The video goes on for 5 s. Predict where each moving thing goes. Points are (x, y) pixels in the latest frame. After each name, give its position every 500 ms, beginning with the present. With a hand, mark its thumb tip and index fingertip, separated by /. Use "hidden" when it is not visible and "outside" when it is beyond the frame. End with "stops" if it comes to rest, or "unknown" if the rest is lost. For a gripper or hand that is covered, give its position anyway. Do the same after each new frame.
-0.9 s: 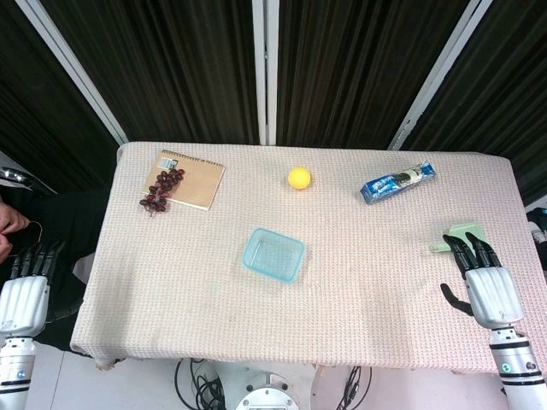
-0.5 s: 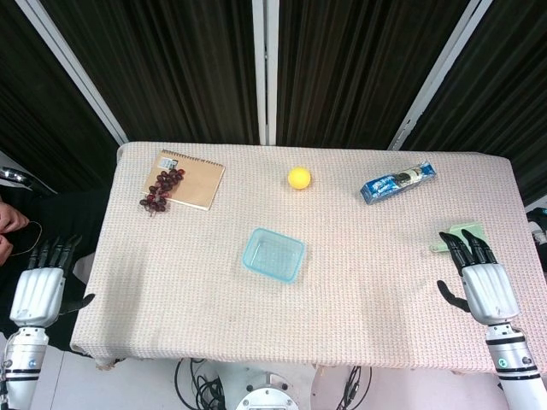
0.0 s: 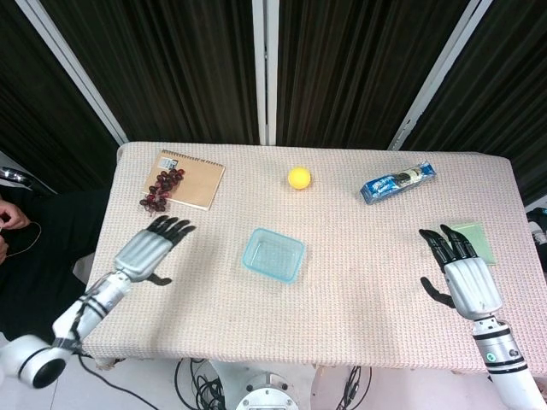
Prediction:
translucent blue lid: (273, 255) (273, 255) (273, 255) (276, 255) (283, 253) (290, 257) stops
clear plastic container: (273, 256) (273, 256) (273, 256) (276, 257) (283, 255) (290, 259) stops
left robot hand: (171, 280)/(195, 227) (232, 276)/(268, 233) (244, 272)/(277, 228) (250, 273)/(282, 229) (260, 273)/(283, 228) (268, 278)/(289, 232) stops
right robot hand: (422, 278)/(420, 231) (424, 280)/(422, 231) (428, 283)/(427, 234) (432, 284)/(432, 235) (388, 291)/(378, 246) (333, 291)/(313, 253) (319, 290)/(293, 256) (314, 288)/(288, 257) (311, 286)/(286, 256) (310, 283)/(285, 255) (307, 281)/(286, 256)
human hand on the right: (3, 226)/(28, 224) (2, 226)/(28, 224) (2, 228)/(29, 224) (2, 229)/(27, 225) (2, 227)/(29, 222) (3, 223)/(30, 214) (3, 222)/(31, 213) (3, 224)/(30, 215) (2, 227)/(24, 222) stops

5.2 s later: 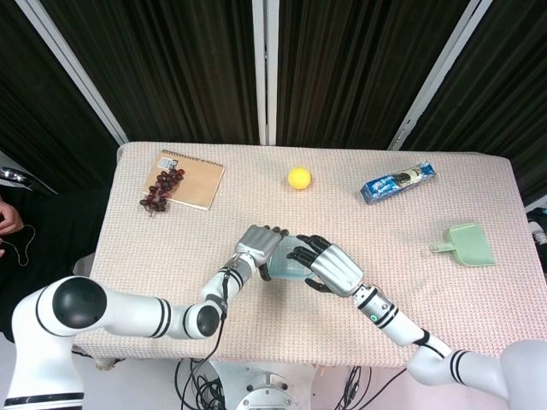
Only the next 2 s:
translucent blue lid: (291, 257) (290, 259) (298, 255) (336, 233) (359, 214)
clear plastic container: (291, 260) (291, 262) (296, 264) (312, 265) (311, 264)
left robot hand: (269, 280)/(288, 232) (264, 281)/(284, 231) (249, 274)/(268, 221) (202, 256)/(211, 200) (161, 255)/(159, 196)
right robot hand: (306, 280)/(287, 256) (304, 274)/(290, 262) (310, 266)/(299, 259) (344, 234)/(338, 226) (368, 211)/(363, 203)

